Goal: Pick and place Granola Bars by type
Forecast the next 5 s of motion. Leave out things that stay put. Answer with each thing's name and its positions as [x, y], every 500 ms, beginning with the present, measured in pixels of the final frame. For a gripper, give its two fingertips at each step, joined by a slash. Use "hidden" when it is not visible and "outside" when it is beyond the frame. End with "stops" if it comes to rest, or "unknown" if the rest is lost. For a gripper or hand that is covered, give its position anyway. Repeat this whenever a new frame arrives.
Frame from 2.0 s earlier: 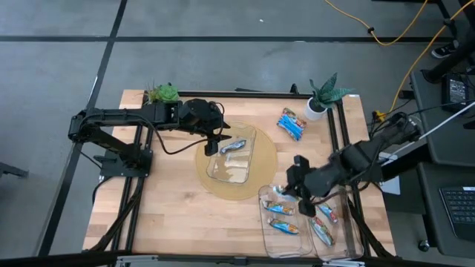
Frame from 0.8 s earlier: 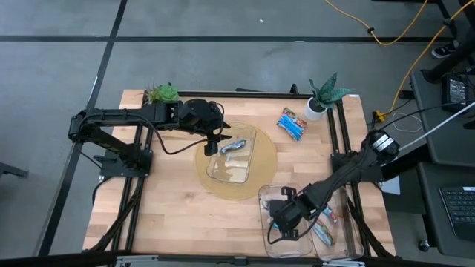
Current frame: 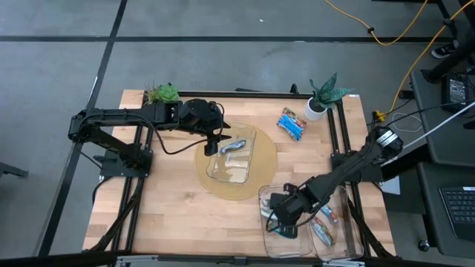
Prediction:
robot's right gripper: [279, 220]/[280, 213] [283, 186]/[285, 177] [286, 86]/[291, 79] [290, 51]/[295, 47] [288, 80]/[292, 75] [288, 103]/[294, 95] [295, 118]/[301, 110] [293, 119]/[298, 112] [297, 119]/[303, 111] [298, 130]/[305, 123] [294, 129]/[303, 125]

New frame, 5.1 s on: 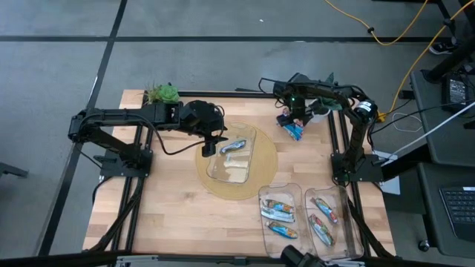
robot's left gripper: [227, 130]/[228, 139] [228, 132]/[228, 141] [226, 137]/[225, 145] [227, 135]/[226, 144] [229, 133]/[228, 142] [229, 134]/[228, 143] [229, 139]/[228, 147] [229, 135]/[228, 144] [236, 115]/[237, 124] [266, 98]/[268, 106] [287, 92]/[289, 99]
robot's right gripper: [295, 129]/[304, 126] [290, 127]/[299, 126] [290, 126]/[298, 128] [291, 123]/[300, 124] [279, 119]/[288, 116] [245, 107]/[252, 102] [239, 107]/[245, 102] [260, 107]/[266, 99] [289, 117]/[294, 106] [315, 112]/[319, 100] [319, 116]/[322, 104]

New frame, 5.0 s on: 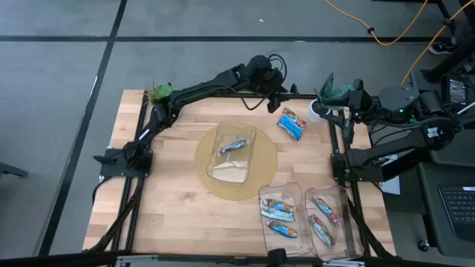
blue granola bar: [289, 129] [289, 129] [289, 129] [289, 129] [289, 129] [289, 129] [289, 129] hidden hidden hidden [281, 122]
robot's left gripper: [287, 92]/[289, 99] [285, 103]/[286, 109] [286, 124]/[284, 131] [292, 124]/[290, 130] [290, 112]/[287, 118] [284, 93]/[280, 102] [276, 94]/[272, 103] [274, 96]/[270, 105] [274, 97]/[269, 106] [273, 97]/[269, 106] [273, 90]/[271, 99]
robot's right gripper: [319, 116]/[322, 104] [319, 114]/[322, 102] [316, 114]/[320, 102] [316, 114]/[319, 102] [311, 126]/[316, 116] [291, 130]/[296, 123] [286, 136]/[297, 128] [286, 139]/[296, 131] [283, 138]/[287, 134] [281, 134]/[282, 133] [285, 128]/[286, 127]

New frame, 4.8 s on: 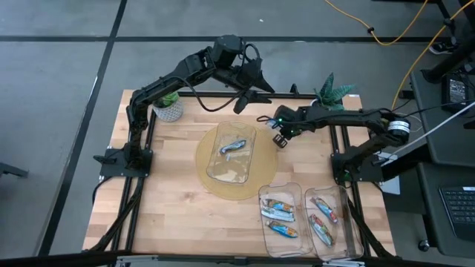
blue granola bar: [280, 127] [283, 115] [283, 110] [266, 107] [242, 112] [226, 128] [224, 143] [231, 153] [233, 158] [231, 163] [231, 163]
robot's left gripper: [274, 93]/[271, 102] [272, 89]/[271, 98] [259, 81]/[258, 90] [211, 78]/[209, 90] [179, 88]/[176, 101] [166, 99]/[161, 112] [153, 100]/[149, 113] [155, 103]/[151, 116] [169, 109]/[164, 121] [173, 109]/[168, 121] [172, 109]/[168, 121]
robot's right gripper: [283, 133]/[284, 132] [290, 121]/[291, 120] [289, 117]/[290, 115] [271, 114]/[271, 112] [247, 117]/[247, 115] [233, 133]/[233, 131] [232, 148]/[233, 147] [239, 158]/[239, 156] [241, 161]/[241, 159] [240, 162]/[242, 159] [243, 151]/[246, 144]

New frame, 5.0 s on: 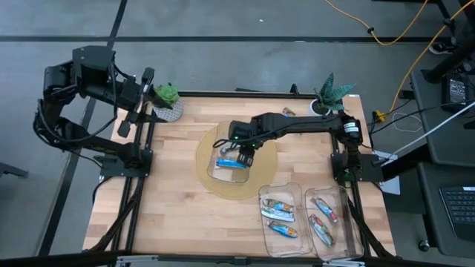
robot's left gripper: [172, 109]/[168, 121] [166, 109]/[161, 121] [163, 109]/[158, 121] [164, 108]/[159, 120] [170, 109]/[166, 120] [175, 109]/[171, 120] stops
robot's right gripper: [243, 151]/[246, 144] [257, 142]/[260, 134] [272, 126]/[276, 119] [291, 130]/[296, 125] [287, 127]/[299, 118] [288, 130]/[299, 122] [288, 132]/[299, 124] [283, 137]/[293, 130] [283, 138]/[288, 134] [281, 138]/[283, 136] [280, 136]/[281, 135]

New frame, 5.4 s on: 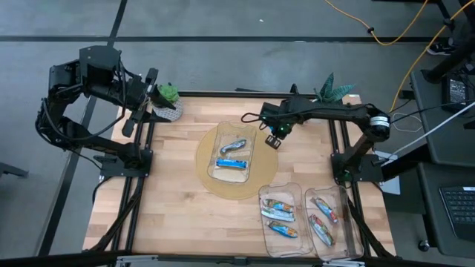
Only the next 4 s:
blue granola bar: hidden [285, 117] [305, 141] [316, 160] [321, 183] [321, 197] [321, 208] [321, 217] [322, 218]
robot's right gripper: [278, 135]/[279, 134] [289, 128]/[290, 127] [310, 150]/[311, 149] [324, 173]/[325, 172] [327, 194]/[328, 192] [331, 223]/[333, 222] [328, 229]/[330, 228] [327, 231]/[329, 229] [328, 235]/[333, 231]

